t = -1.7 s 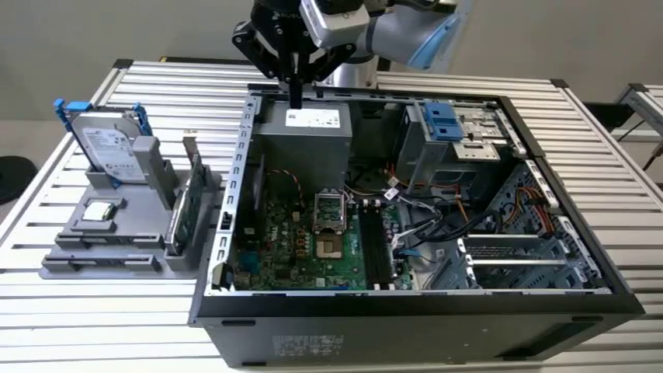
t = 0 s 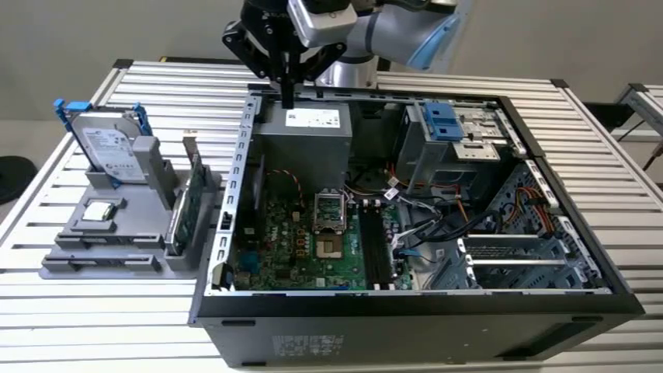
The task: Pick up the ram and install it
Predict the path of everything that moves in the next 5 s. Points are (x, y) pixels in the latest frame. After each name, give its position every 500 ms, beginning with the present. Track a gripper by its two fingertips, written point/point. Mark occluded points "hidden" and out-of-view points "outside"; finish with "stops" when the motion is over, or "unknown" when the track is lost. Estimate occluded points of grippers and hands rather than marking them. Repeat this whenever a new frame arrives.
gripper: (289, 105)/(289, 105) (287, 105)/(287, 105) (285, 105)/(285, 105) (283, 105)/(283, 105) (281, 105)/(281, 105) (278, 105)/(278, 105) (275, 105)/(275, 105) (272, 105)/(272, 105) (272, 105)/(272, 105) (269, 105)/(269, 105) (263, 105)/(263, 105)

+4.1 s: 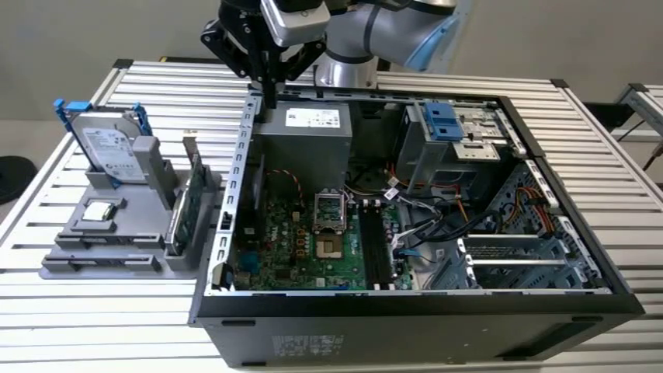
gripper: (272, 105)/(272, 105) (267, 105)/(267, 105) (262, 105)/(262, 105) (258, 105)/(258, 105) (255, 105)/(255, 105) (252, 105)/(252, 105) (250, 105)/(250, 105) (246, 105)/(246, 105) (239, 105)/(239, 105) (234, 105)/(234, 105) (230, 105)/(230, 105)

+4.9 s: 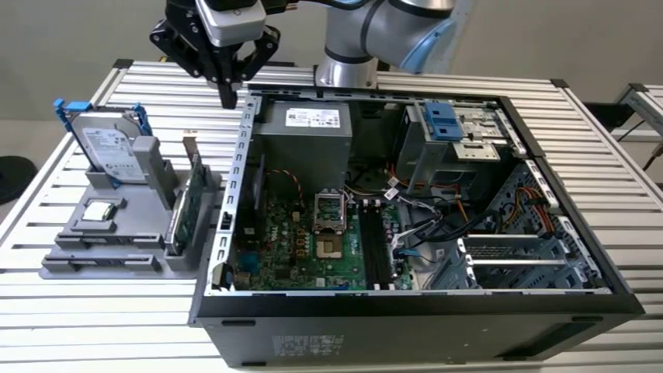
gripper: (231, 105)/(231, 105) (227, 106)/(227, 106) (223, 106)/(223, 106) (218, 106)/(218, 106) (214, 107)/(214, 107) (210, 107)/(210, 107) (206, 108)/(206, 108) (201, 108)/(201, 108) (195, 109)/(195, 109) (189, 109)/(189, 109) (183, 109)/(183, 109)

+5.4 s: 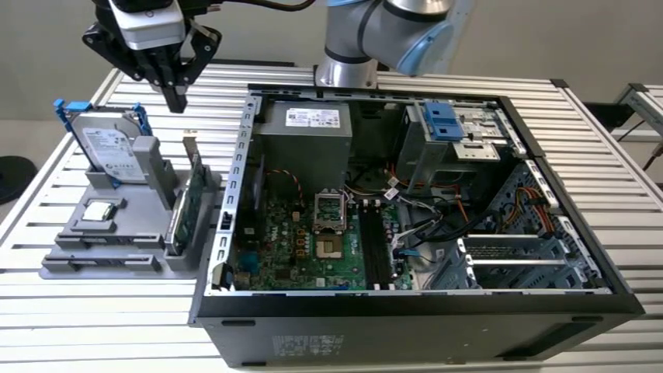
gripper: (179, 110)/(179, 110) (174, 110)/(174, 110) (168, 111)/(168, 111) (163, 111)/(163, 111) (157, 112)/(157, 112) (151, 112)/(151, 112) (145, 112)/(145, 112) (139, 113)/(139, 113) (134, 113)/(134, 113) (129, 114)/(129, 114) (125, 114)/(125, 114)

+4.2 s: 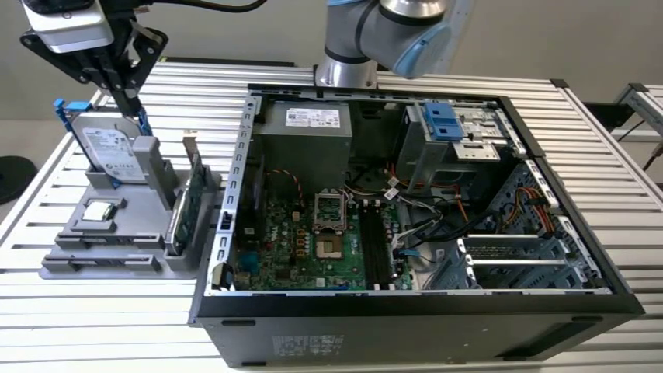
gripper: (132, 113)/(132, 113) (127, 114)/(127, 114) (123, 114)/(123, 114) (120, 115)/(120, 115) (117, 115)/(117, 115) (114, 115)/(114, 115) (112, 116)/(112, 116) (109, 116)/(109, 116) (105, 116)/(105, 116) (102, 117)/(102, 117) (98, 117)/(98, 117)

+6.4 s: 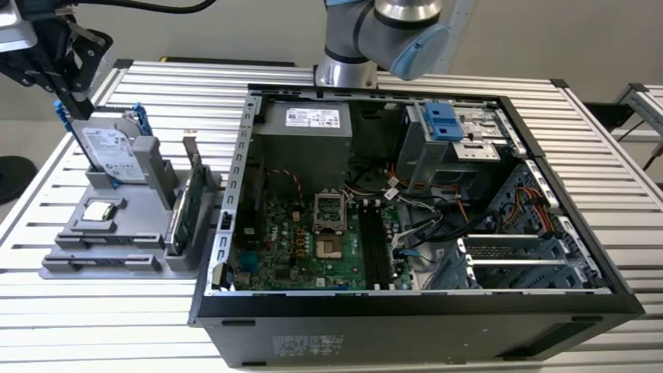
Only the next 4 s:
gripper: (84, 117)/(84, 117) (77, 118)/(77, 118) (72, 118)/(72, 118) (67, 118)/(67, 118) (63, 118)/(63, 118) (59, 118)/(59, 118) (55, 118)/(55, 118) stops

